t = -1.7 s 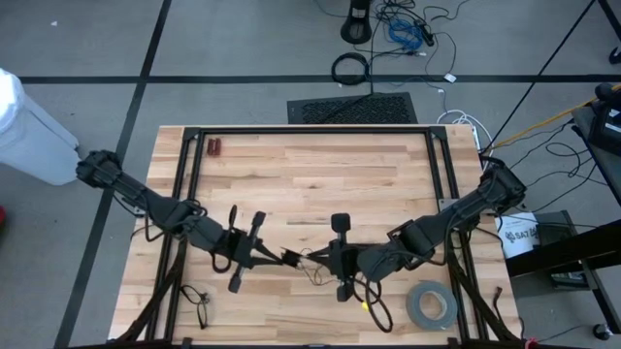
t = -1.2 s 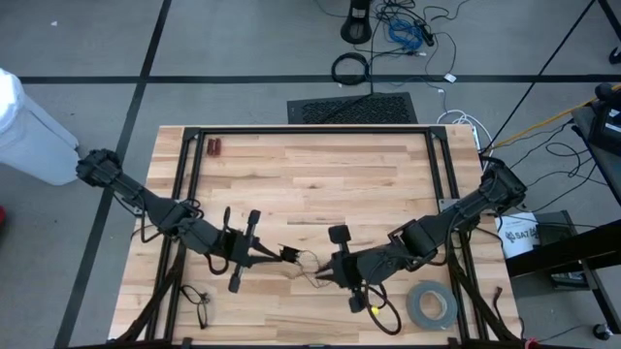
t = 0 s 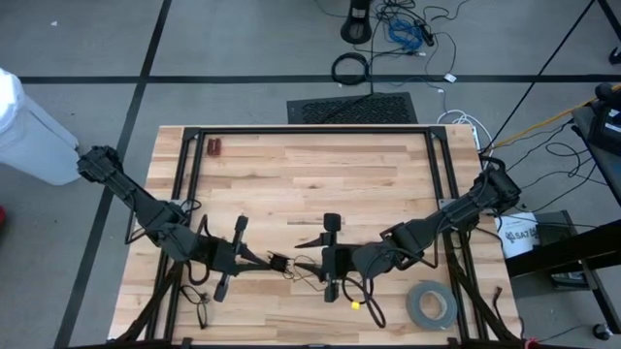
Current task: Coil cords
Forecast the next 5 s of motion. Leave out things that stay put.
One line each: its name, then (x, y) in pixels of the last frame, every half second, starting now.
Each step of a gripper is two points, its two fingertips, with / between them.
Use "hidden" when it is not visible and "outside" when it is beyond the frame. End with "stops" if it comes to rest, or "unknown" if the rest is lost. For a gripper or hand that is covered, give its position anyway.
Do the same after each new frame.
black wire spool: (278, 263) (285, 258) (291, 253) (305, 248) (317, 253) (317, 257) (320, 262) (318, 265) (315, 263) (312, 258) (309, 254)
robot's left gripper: (271, 267)/(271, 268) (276, 268)/(276, 269) (275, 265)/(274, 271) (269, 267)/(267, 284) (284, 264)/(284, 280) (284, 260)/(285, 276) (286, 254)/(287, 271) (281, 253)/(281, 270) (289, 267)/(287, 284) (298, 263)/(299, 280) (301, 260)/(302, 277)
robot's right gripper: (294, 262)/(295, 247) (291, 258)/(291, 253) (294, 250)/(294, 250) (316, 244)/(316, 244) (326, 244)/(326, 244) (325, 247)/(325, 247) (329, 257)/(329, 257) (326, 256)/(326, 256) (322, 257)/(322, 257) (320, 249)/(320, 249) (318, 246)/(318, 246)

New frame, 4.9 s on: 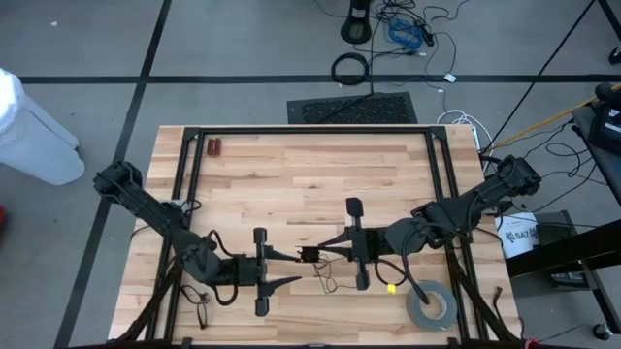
black wire spool: (310, 254) (307, 254) (305, 253) (289, 256) (278, 286) (272, 294) (272, 294) (272, 295) (272, 299) (268, 330) (272, 340)
robot's left gripper: (300, 261)/(301, 278) (301, 261)/(302, 271) (301, 263)/(301, 263) (280, 266)/(280, 266) (266, 291)/(266, 291) (260, 300)/(260, 300) (260, 299)/(260, 299) (260, 299)/(260, 299) (260, 304)/(260, 304) (251, 339)/(251, 339) (259, 345)/(259, 345)
robot's right gripper: (318, 246)/(318, 246) (318, 246)/(318, 246) (318, 247)/(318, 245) (340, 272)/(339, 262) (311, 299)/(308, 285) (295, 306)/(292, 290) (292, 300)/(290, 289) (290, 300)/(288, 292) (287, 295)/(287, 294) (276, 284)/(276, 284) (275, 287)/(275, 287)

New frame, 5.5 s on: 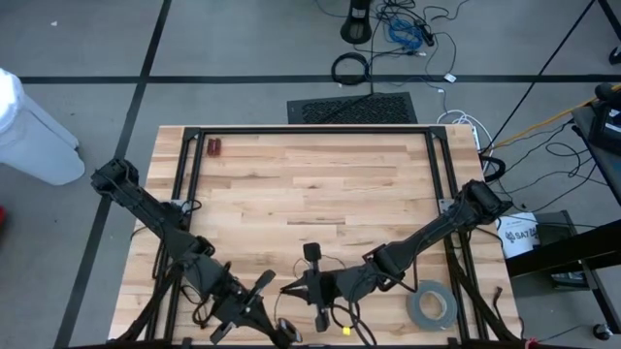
black wire spool: (286, 334) (287, 330) (290, 322) (289, 305) (285, 285) (286, 270) (283, 268) (281, 271) (280, 275) (279, 277) (282, 270)
robot's left gripper: (272, 336)/(272, 336) (275, 331)/(275, 331) (280, 321)/(280, 321) (278, 304)/(278, 304) (275, 288)/(275, 288) (275, 274)/(275, 274) (274, 273)/(274, 273) (270, 280)/(270, 280) stops
robot's right gripper: (281, 291)/(281, 291) (283, 298)/(283, 298) (291, 305)/(291, 305) (303, 295)/(303, 295) (303, 285)/(303, 285) (306, 279)/(306, 279) (312, 274)/(312, 271) (312, 277)/(312, 269) (294, 273)/(294, 265) (288, 275)/(287, 269) (290, 266)/(290, 266)

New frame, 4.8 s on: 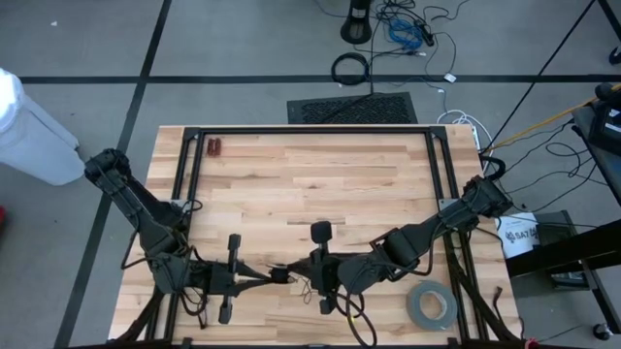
black wire spool: (279, 274) (287, 261) (293, 253) (294, 254) (296, 255) (296, 256) (296, 257) (296, 257) (306, 234) (322, 214) (337, 206)
robot's left gripper: (270, 280)/(270, 282) (267, 267)/(267, 282) (290, 275)/(292, 289) (308, 265)/(311, 279) (307, 281)/(308, 295) (312, 276)/(314, 289) (317, 281)/(318, 294) (318, 282)/(318, 284) (291, 309)/(291, 309) (280, 295)/(280, 295) (279, 291)/(281, 298)
robot's right gripper: (289, 267)/(289, 267) (296, 253)/(296, 253) (303, 245)/(303, 245) (304, 247)/(304, 247) (306, 246)/(306, 246) (306, 247)/(306, 247) (306, 247)/(306, 247) (306, 247)/(306, 247) (311, 234)/(311, 234) (347, 201)/(347, 201) (362, 191)/(362, 191)

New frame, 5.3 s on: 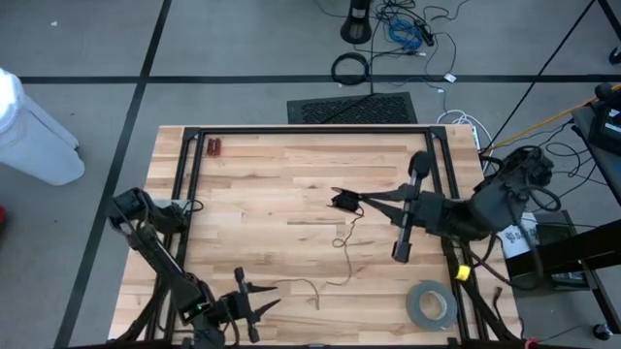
black wire spool: (345, 202) (333, 218) (325, 227) (325, 225) (324, 222) (324, 222) (331, 238) (326, 244) (317, 248) (302, 241) (291, 231)
robot's left gripper: (277, 288)/(280, 300) (308, 259)/(310, 271) (326, 270)/(324, 283) (332, 267)/(328, 285) (337, 264)/(335, 288) (346, 263)/(346, 276) (316, 242)/(316, 243) (274, 230)/(274, 230) (252, 223)/(252, 223) (258, 249)/(258, 250) (289, 262)/(289, 263)
robot's right gripper: (359, 196)/(359, 196) (340, 218)/(340, 218) (338, 220)/(338, 220) (338, 219)/(338, 219) (337, 215)/(337, 215) (336, 215)/(336, 215) (342, 228)/(342, 228) (342, 234)/(342, 234) (329, 244)/(329, 244) (310, 239)/(310, 239) (301, 225)/(301, 225)

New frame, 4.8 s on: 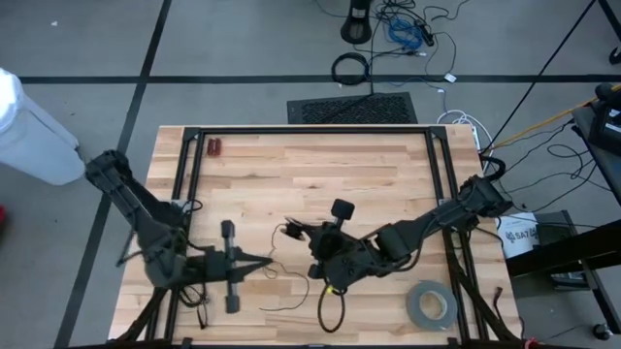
black wire spool: (294, 231) (288, 232) (289, 236) (295, 245) (302, 254) (302, 253) (291, 234) (280, 215) (276, 213) (273, 221) (272, 228)
robot's left gripper: (272, 259)/(272, 260) (301, 267)/(301, 267) (297, 274)/(297, 274) (272, 261)/(273, 262) (258, 234)/(258, 234) (248, 228)/(248, 228) (252, 237)/(252, 237) (261, 246)/(261, 246) (282, 250)/(282, 250) (292, 252)/(292, 252) (281, 267)/(281, 267)
robot's right gripper: (304, 226)/(304, 226) (297, 225)/(297, 225) (298, 230)/(298, 230) (306, 239)/(306, 239) (315, 260)/(315, 260) (311, 246)/(311, 246) (302, 232)/(302, 232) (291, 211)/(291, 211) (286, 211)/(286, 211) (283, 220)/(283, 220) (287, 224)/(287, 224)

